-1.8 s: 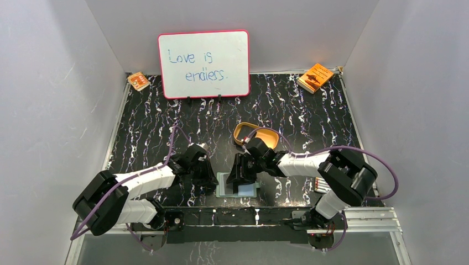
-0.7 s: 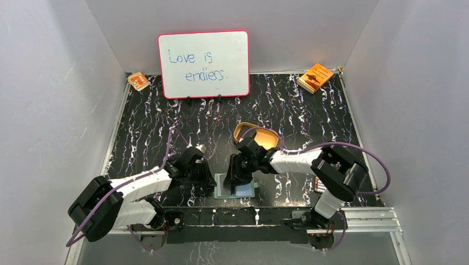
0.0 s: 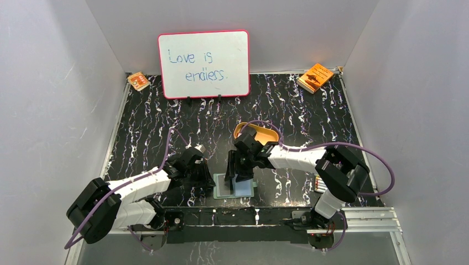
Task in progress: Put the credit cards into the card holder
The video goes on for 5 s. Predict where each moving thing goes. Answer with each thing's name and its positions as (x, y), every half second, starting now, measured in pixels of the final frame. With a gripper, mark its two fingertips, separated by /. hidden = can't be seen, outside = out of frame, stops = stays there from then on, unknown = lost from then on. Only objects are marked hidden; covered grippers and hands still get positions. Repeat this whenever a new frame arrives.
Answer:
robot's left gripper: (215, 185)/(215, 185) (214, 185)/(214, 185) (214, 185)/(214, 185) (214, 185)/(214, 185) (213, 185)/(213, 185) (201, 169)/(217, 166) (196, 168)/(211, 163) (195, 171)/(210, 166) stops
robot's right gripper: (225, 179)/(236, 180) (234, 179)/(235, 179) (233, 184)/(233, 184) (231, 186)/(231, 186) (230, 186)/(230, 186) (235, 152)/(248, 152) (250, 133)/(262, 137) (246, 134)/(258, 139) (247, 135)/(255, 138) (249, 136)/(253, 138) (252, 137)/(255, 138)

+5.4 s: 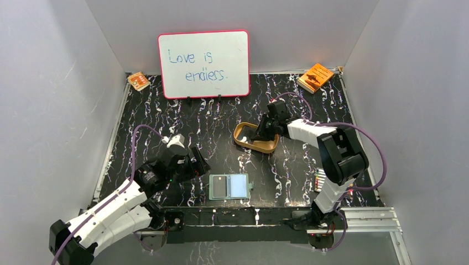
robot's left gripper: (195, 173)/(210, 168) (195, 173)/(210, 168) (196, 172)/(211, 167) (192, 170)/(207, 164) (190, 146)/(205, 139) (198, 141)/(213, 133) (218, 137)/(227, 135) (228, 133)/(234, 135) (229, 134)/(235, 136) stops
robot's right gripper: (253, 137)/(255, 138) (255, 136)/(256, 136) (256, 135)/(256, 135) (260, 130)/(260, 130) (258, 125)/(258, 125) (257, 127)/(257, 127) (256, 131)/(256, 131) (255, 132)/(255, 132) stops

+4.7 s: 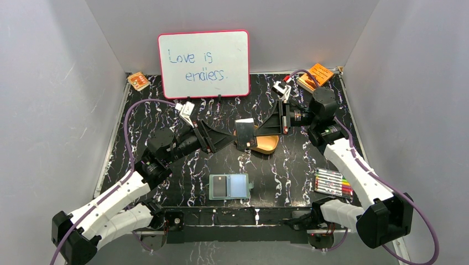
black credit card: (245, 134) (244, 135) (243, 136) (242, 137) (250, 131) (266, 136) (275, 145) stops
black credit card: hidden hidden hidden (232, 134) (228, 130) (235, 130) (243, 131) (243, 131) (242, 129) (242, 131) (242, 133)
robot's left gripper: (230, 136)/(235, 137) (232, 136)/(237, 138) (237, 137)/(239, 138) (237, 138)/(237, 138) (229, 136)/(229, 136) (223, 130)/(223, 130) (242, 133)/(242, 133) (244, 130)/(244, 130) (242, 129)/(242, 129) (237, 129)/(239, 128) (233, 129)/(241, 127)
robot's right gripper: (254, 133)/(254, 133) (253, 134)/(253, 134) (251, 136)/(251, 136) (250, 136)/(250, 136) (249, 137)/(249, 137) (263, 127)/(263, 127) (279, 145)/(279, 145) stops

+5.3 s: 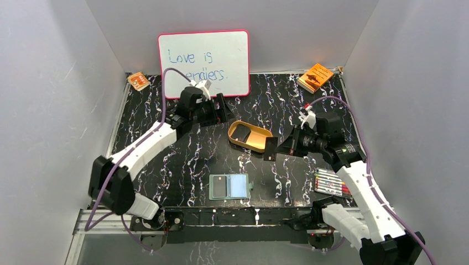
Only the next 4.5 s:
black credit card: (270, 149) (252, 178) (255, 185) (250, 190) (250, 192) (251, 194) (249, 194) (247, 192) (242, 192) (237, 192)
robot's left gripper: (219, 120)/(234, 117) (207, 165)/(221, 162) (230, 175)/(243, 176) (224, 174)/(239, 175) (223, 177)/(238, 179) (223, 178)/(238, 180) (225, 178)/(237, 179) (223, 177)/(240, 178) (222, 174)/(240, 175) (217, 171)/(235, 171)
robot's right gripper: (276, 150)/(276, 150) (257, 178)/(257, 178) (258, 185)/(258, 185) (255, 190)/(255, 190) (254, 192)/(254, 192) (255, 194)/(255, 194) (252, 193)/(252, 193) (249, 191)/(249, 191) (245, 189)/(245, 189) (239, 189)/(239, 189)

